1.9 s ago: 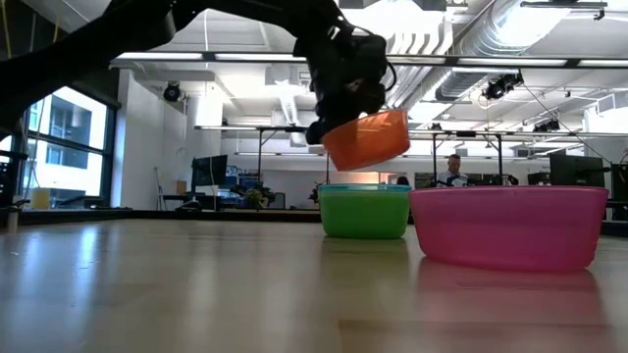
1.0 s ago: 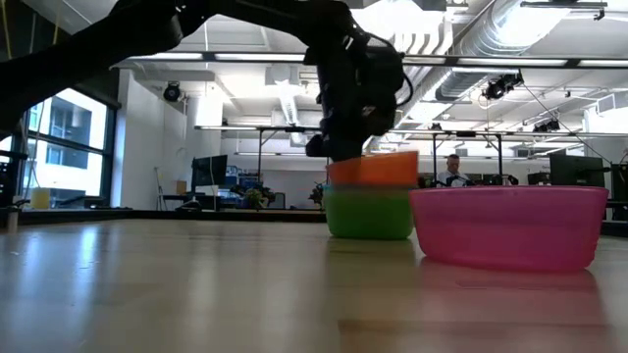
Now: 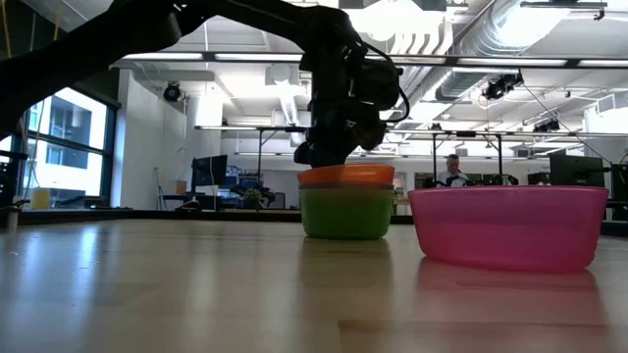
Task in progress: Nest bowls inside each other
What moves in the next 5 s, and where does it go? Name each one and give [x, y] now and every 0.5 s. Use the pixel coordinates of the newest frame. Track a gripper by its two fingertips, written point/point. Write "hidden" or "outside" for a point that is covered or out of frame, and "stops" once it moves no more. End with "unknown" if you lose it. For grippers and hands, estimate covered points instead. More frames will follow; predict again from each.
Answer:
robot's left gripper: [330, 199]/[330, 199] [329, 194]/[333, 192] [327, 194]/[334, 190] [329, 187]/[340, 182] [331, 174]/[340, 171] [310, 145]/[314, 141] [289, 32]/[285, 14] outside outside [180, 3]/outside outside
robot's right gripper: outside outside outside outside outside outside outside [504, 11]/[499, 32] [483, 63]/[483, 82] [502, 107]/[501, 123] [512, 179]/[515, 190]

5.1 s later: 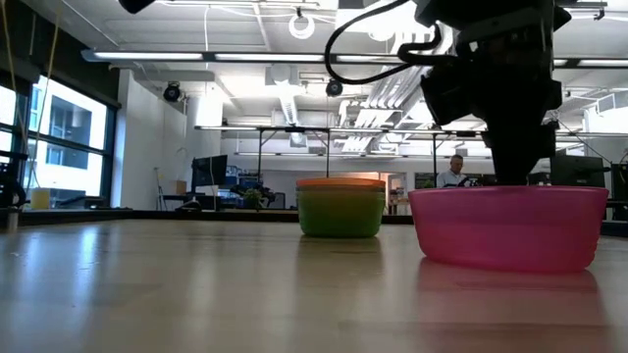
pink bowl: [507, 227] [507, 227] [507, 227] [488, 200] [456, 154] [408, 112] [366, 137] [344, 170] [343, 181] stops
robot's right gripper: [503, 179]/[507, 189] [495, 186]/[501, 194] [508, 189]/[512, 197] [518, 209]/[520, 213] [498, 184]/[498, 184] [429, 122]/[429, 122] [389, 133]/[389, 133] [373, 166]/[373, 166] [371, 176]/[371, 176] [377, 183]/[377, 183] [371, 179]/[372, 180]

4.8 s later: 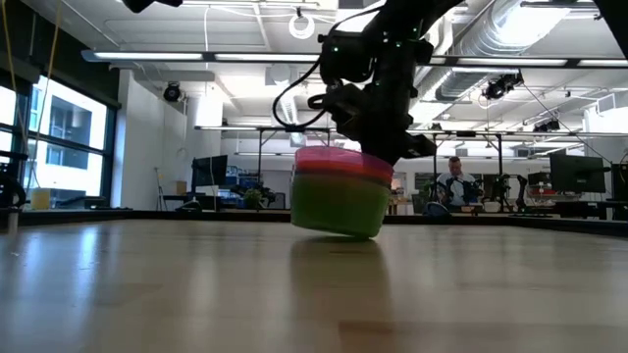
pink bowl: [342, 176] [341, 191] stops
purple bowl: hidden hidden hidden hidden hidden hidden hidden hidden hidden [2, 186] [100, 106]
robot's left gripper: [181, 3]/outside [166, 19]/outside [139, 66]/[123, 43] [48, 90]/[6, 56] outside outside outside outside outside outside [155, 145]/[155, 145]
robot's right gripper: [375, 189]/[375, 189] [352, 152]/[361, 157] [356, 157]/[369, 163] [348, 120]/[353, 131] [306, 34]/[307, 51] outside outside outside outside outside outside

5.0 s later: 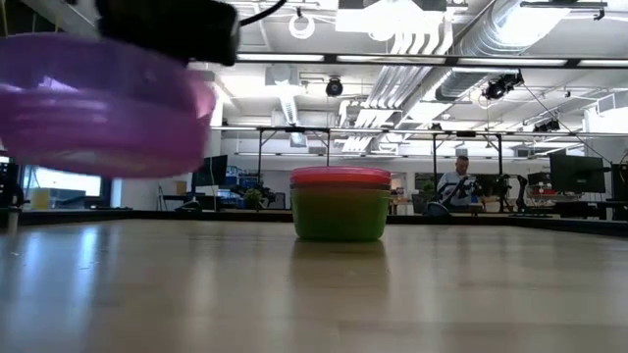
purple bowl: [100, 106] [203, 104] [305, 102] [347, 119] [345, 141] [342, 163] [339, 182] [334, 183] stops
robot's left gripper: [155, 145]/[155, 145] [272, 92]/[272, 92] [290, 114]/[290, 114] [330, 129]/[330, 129] [329, 143]/[329, 143] [332, 145]/[332, 145] [327, 177]/[327, 177] [325, 178]/[326, 176] [332, 159]/[338, 150] [324, 91]/[326, 75] outside

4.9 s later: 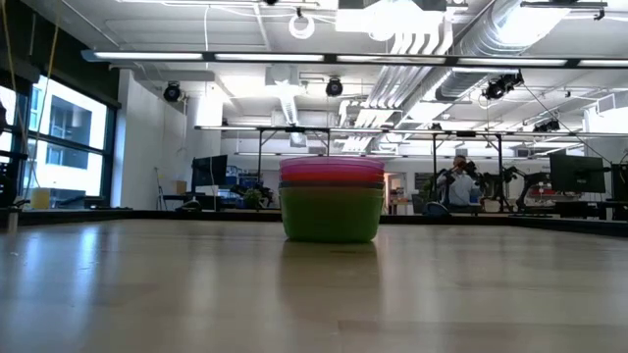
robot's left gripper: outside outside outside outside outside outside [239, 31]/[241, 13] [222, 70]/[225, 53] [210, 114]/[214, 104] [217, 158]/[219, 155] [212, 133]/[213, 128]
robot's right gripper: outside outside outside outside outside outside outside outside/[488, 5] outside/[489, 12] [493, 1]/[489, 18] [492, 6]/[489, 23]

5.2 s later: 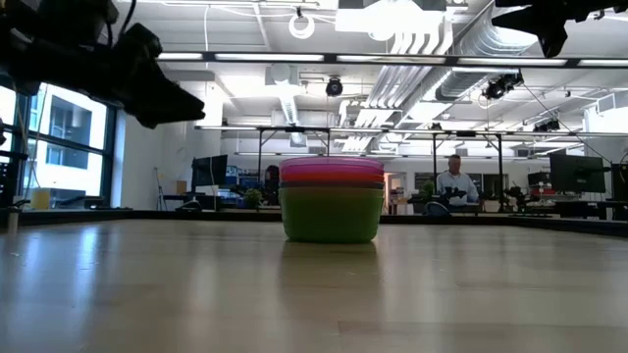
robot's left gripper: [206, 116]/[206, 108] [194, 100]/[188, 91] [179, 111]/[171, 100] [173, 114]/[163, 103] [172, 108]/[165, 97] [170, 73]/[155, 64] [171, 82]/[160, 68] [168, 112]/[155, 103] [168, 90]/[149, 77] [166, 75]/[150, 62] [163, 75]/[147, 63]
robot's right gripper: [491, 7]/[489, 23] [490, 4]/[488, 20] [489, 5]/[487, 21] [483, 14]/[482, 29] [482, 14]/[481, 29] [483, 17]/[482, 32] stops

